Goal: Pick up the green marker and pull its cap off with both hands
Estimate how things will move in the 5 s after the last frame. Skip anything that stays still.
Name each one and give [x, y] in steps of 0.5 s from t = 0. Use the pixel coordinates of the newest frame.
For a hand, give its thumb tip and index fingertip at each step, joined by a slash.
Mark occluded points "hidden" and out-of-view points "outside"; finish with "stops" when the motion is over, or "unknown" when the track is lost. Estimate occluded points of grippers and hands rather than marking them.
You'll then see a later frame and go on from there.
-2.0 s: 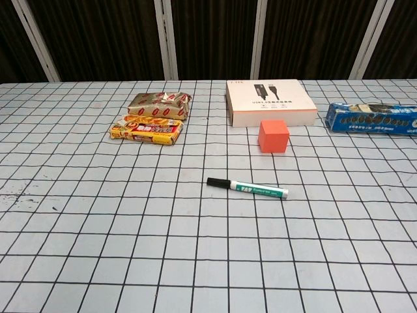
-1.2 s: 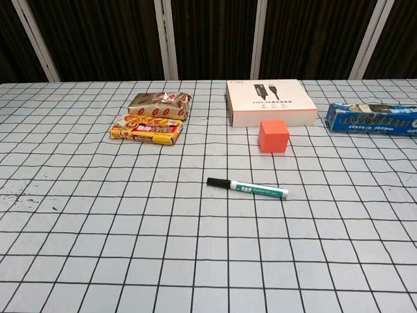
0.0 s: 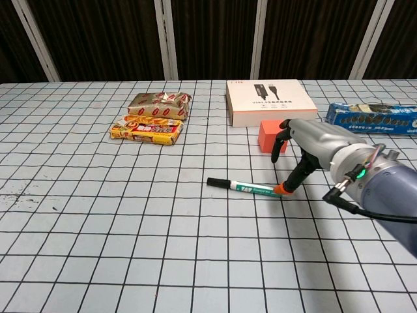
green and white marker: [253, 189] [253, 189] [253, 183] [254, 186] [255, 187] [253, 186] [252, 189] [249, 179] [256, 149] [236, 131] [177, 144]
black marker cap: [219, 183] [219, 183] [220, 179] [221, 181] [222, 182] [220, 181] [219, 183] [217, 173] [216, 143] [185, 128] [121, 147]
orange cube: [274, 136] [273, 136] [273, 136] [261, 130] [242, 125] [242, 128] stops
left robot hand: outside outside outside outside outside outside outside outside outside [14, 123]/[26, 72] [72, 125]/[89, 72]
right robot hand: [276, 190]/[274, 160] [267, 193]/[269, 173] [268, 189]/[271, 176] [274, 192]/[276, 180] [277, 196]/[278, 183] [274, 195]/[276, 183] [273, 199]/[276, 186] [272, 190]/[274, 177] [283, 160]/[285, 145] [270, 142]/[270, 124] [213, 152]/[213, 133]

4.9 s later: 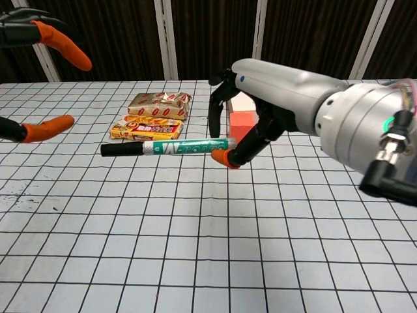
green and white marker: [179, 147] [170, 136] [162, 128] [159, 127] [159, 128] [158, 128] [157, 128] [160, 125] [200, 137] [242, 166] [245, 188]
black marker cap: [123, 149] [114, 137] [106, 128] [102, 126] [102, 128] [102, 129] [100, 129] [93, 122] [28, 101] [19, 152] [66, 163]
left robot hand: [70, 121]/[88, 67] [76, 140]/[92, 93] [89, 149]/[100, 110] [99, 147]/[106, 113] [100, 145]/[104, 116] [100, 143]/[100, 119] [99, 140]/[98, 119] [93, 133]/[90, 112] [31, 115]/[24, 91] [20, 162]/[17, 144] [66, 172]/[63, 156]
right robot hand: [214, 155]/[215, 135] [205, 144]/[207, 125] [197, 138]/[200, 119] [195, 136]/[198, 118] [196, 136]/[198, 117] [195, 136]/[198, 118] [193, 136]/[196, 118] [197, 136]/[201, 118] [231, 146]/[233, 130] [267, 174]/[269, 160] [269, 195]/[270, 181]

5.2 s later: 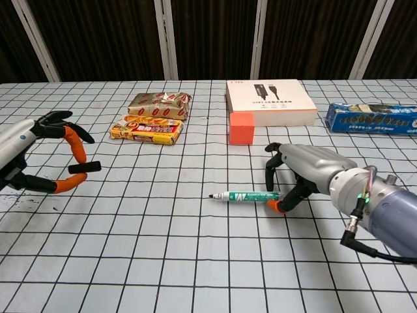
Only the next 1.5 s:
black marker cap: [85, 168] [87, 168] [98, 202] [96, 217]
left robot hand: [84, 176]/[82, 161] [86, 175]/[84, 161] [88, 185]/[100, 151] [40, 152]/[45, 75]
right robot hand: [270, 203]/[270, 189] [274, 213]/[263, 169] [287, 197]/[276, 151] [351, 166]/[338, 113]

